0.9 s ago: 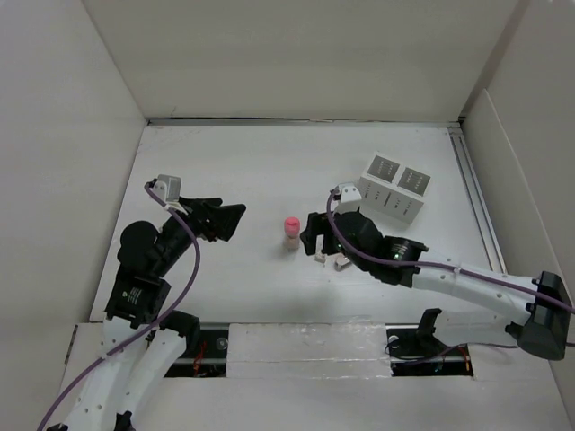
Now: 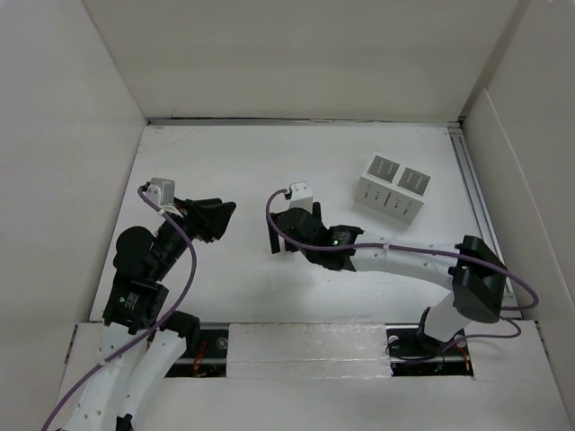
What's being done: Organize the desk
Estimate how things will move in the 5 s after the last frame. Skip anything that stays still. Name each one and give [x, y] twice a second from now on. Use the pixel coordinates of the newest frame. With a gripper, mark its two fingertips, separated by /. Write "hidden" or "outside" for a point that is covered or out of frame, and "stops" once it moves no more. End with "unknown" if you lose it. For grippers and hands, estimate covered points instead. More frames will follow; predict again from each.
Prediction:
pink-capped bottle: hidden hidden hidden [379, 141] [382, 165] [379, 170] stops
small pink stapler: hidden [346, 259] [346, 259] [346, 259] [346, 259] [346, 259] [346, 259] [346, 259] [345, 258] hidden [415, 181]
robot's right gripper: [272, 235]/[300, 227] [275, 226]/[296, 222] [295, 205]/[310, 204] [382, 125]/[396, 131] [387, 145]/[400, 150] [377, 154]/[404, 166] [355, 199]/[365, 202] [328, 257]/[353, 262] [334, 253]/[351, 259] [354, 231]/[363, 235] [420, 163]/[427, 170]

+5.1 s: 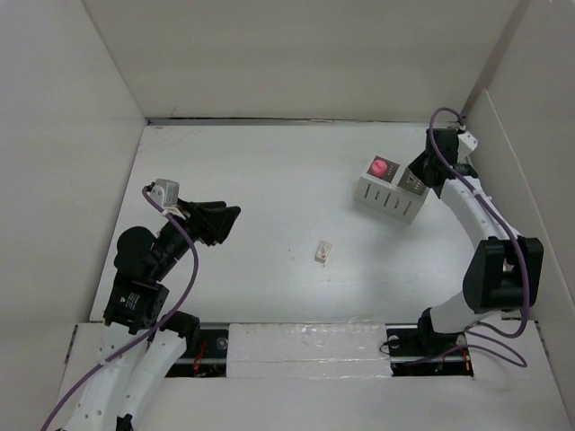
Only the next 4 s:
small white staple box: [323, 251] [323, 251] [323, 251] hidden hidden hidden [408, 183] stops
robot's right gripper: [417, 167]/[425, 174] [422, 162]/[428, 168] [335, 238]/[357, 243] [312, 248]/[331, 249] [322, 241]/[330, 242] [412, 169]/[419, 175] [411, 162]/[427, 178] [389, 164]/[389, 164] [345, 240]/[350, 230]

